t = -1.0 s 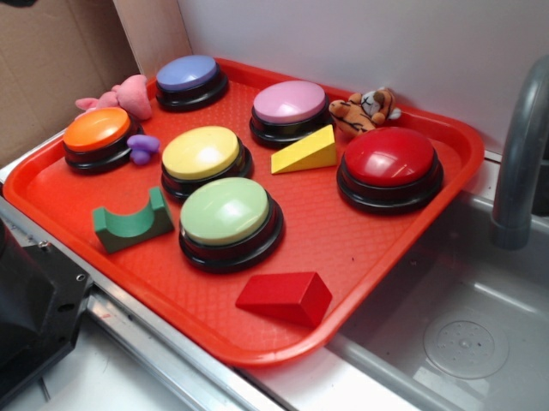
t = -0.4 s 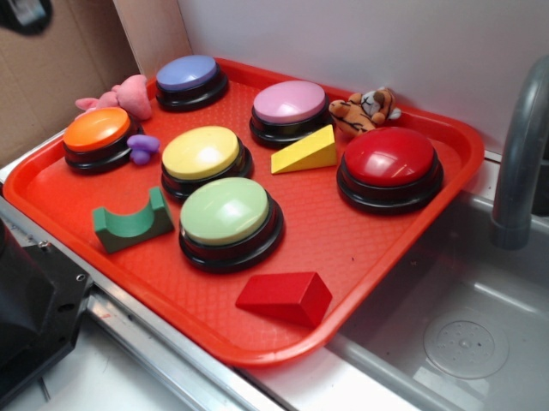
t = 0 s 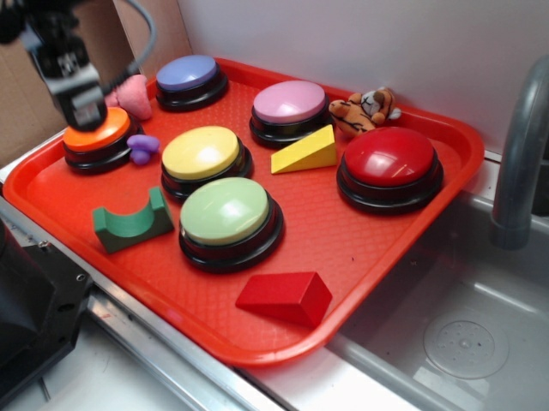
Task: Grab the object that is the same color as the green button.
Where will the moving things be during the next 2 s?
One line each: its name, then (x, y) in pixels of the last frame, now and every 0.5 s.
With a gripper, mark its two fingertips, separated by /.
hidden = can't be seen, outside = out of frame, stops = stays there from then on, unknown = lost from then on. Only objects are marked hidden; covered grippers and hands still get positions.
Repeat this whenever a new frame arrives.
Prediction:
green arch block: (134, 223) (134, 223) (129, 191) (123, 151) (117, 111)
robot's right gripper: (74, 91)/(100, 124) (109, 180)/(119, 220) (123, 209)/(133, 252) (131, 216)/(139, 247) (100, 155)/(122, 178)

